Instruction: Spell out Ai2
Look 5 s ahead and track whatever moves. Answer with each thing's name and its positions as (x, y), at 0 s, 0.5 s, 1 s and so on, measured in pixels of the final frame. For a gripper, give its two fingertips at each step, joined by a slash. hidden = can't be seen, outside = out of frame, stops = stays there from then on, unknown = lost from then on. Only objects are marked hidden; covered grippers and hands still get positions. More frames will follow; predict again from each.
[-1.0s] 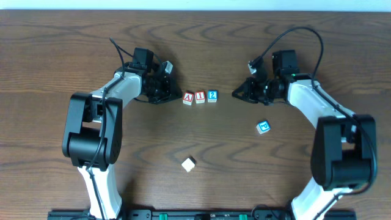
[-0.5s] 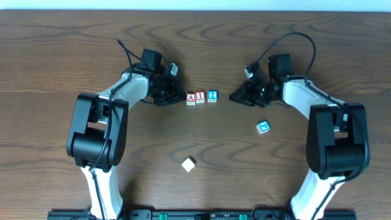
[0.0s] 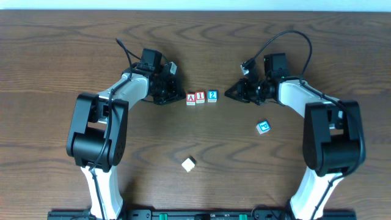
robot's left gripper: (184, 96)/(184, 96) (185, 97)/(185, 97) (188, 96)/(189, 96) (188, 96)/(188, 96) (185, 98)/(186, 98) (163, 82)/(163, 81) (152, 133)/(153, 133) (135, 138)/(164, 143) (127, 141)/(157, 144) (112, 139)/(142, 143) (108, 144)/(137, 145)
robot's right gripper: (226, 94)/(226, 94) (219, 96)/(219, 96) (218, 97)/(218, 97) (217, 98)/(217, 98) (219, 99)/(219, 99) (241, 88)/(241, 88) (274, 142)/(275, 141) (265, 168)/(297, 155) stops

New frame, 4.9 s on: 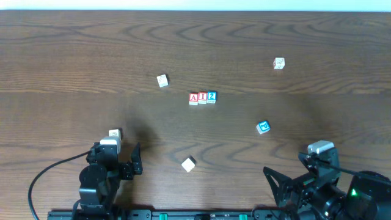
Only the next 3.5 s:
robot's right gripper: (265, 168)/(297, 155) (265, 168)/(297, 155) (265, 169)/(297, 155) (271, 159)/(306, 146) (271, 158)/(305, 145) (262, 164)/(292, 153) stops

